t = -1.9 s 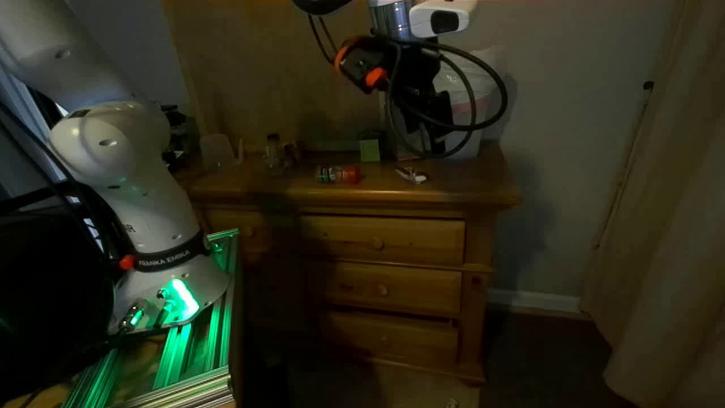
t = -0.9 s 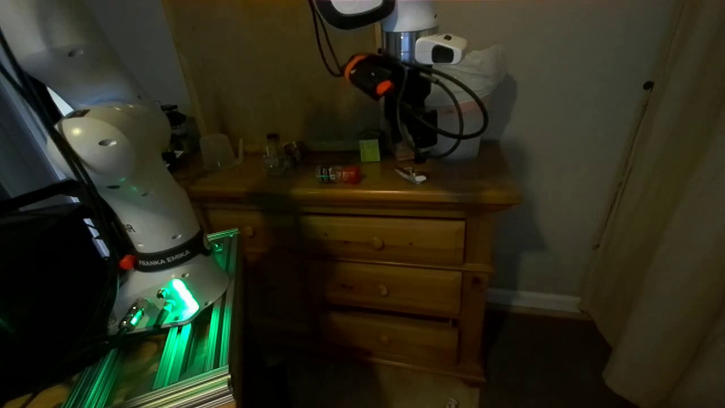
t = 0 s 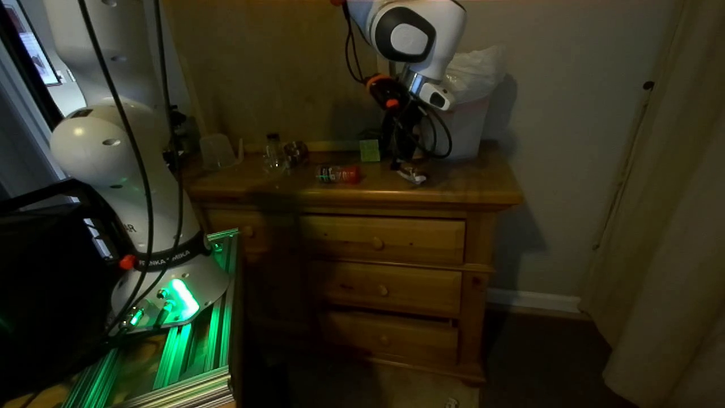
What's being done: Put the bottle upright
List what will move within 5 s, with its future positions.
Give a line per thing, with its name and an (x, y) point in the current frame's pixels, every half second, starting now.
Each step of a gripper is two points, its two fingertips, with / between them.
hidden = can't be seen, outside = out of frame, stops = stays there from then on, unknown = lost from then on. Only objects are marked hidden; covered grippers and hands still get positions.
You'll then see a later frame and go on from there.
spice bottle with red cap: (339, 175) (339, 175) (339, 175) (339, 175) (339, 175) (339, 175) (339, 175) (339, 175) (339, 174) (341, 168) (347, 157)
gripper: (394, 169)/(383, 152) (391, 168)/(380, 151) (377, 166)/(373, 150) (367, 175)/(368, 158) (359, 179)/(363, 162) (351, 182)/(358, 164) (347, 179)/(355, 161) (349, 182)/(357, 165) (350, 181)/(355, 170) (353, 177)/(357, 167) (358, 149)/(357, 141)

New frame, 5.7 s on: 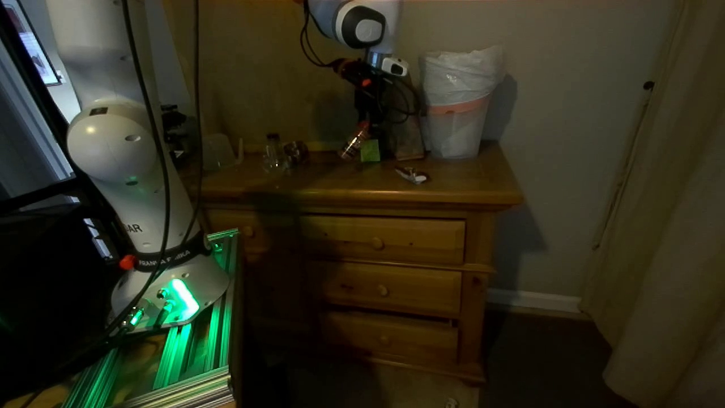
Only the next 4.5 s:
gripper: (371, 133)/(362, 126) (374, 130)/(361, 125) (371, 133)/(356, 127) (373, 137)/(357, 134) (369, 137)/(353, 135) (372, 136)/(346, 132) (374, 131)/(346, 127) (374, 114)/(345, 113) (366, 109)/(335, 109) (360, 105)/(328, 106)

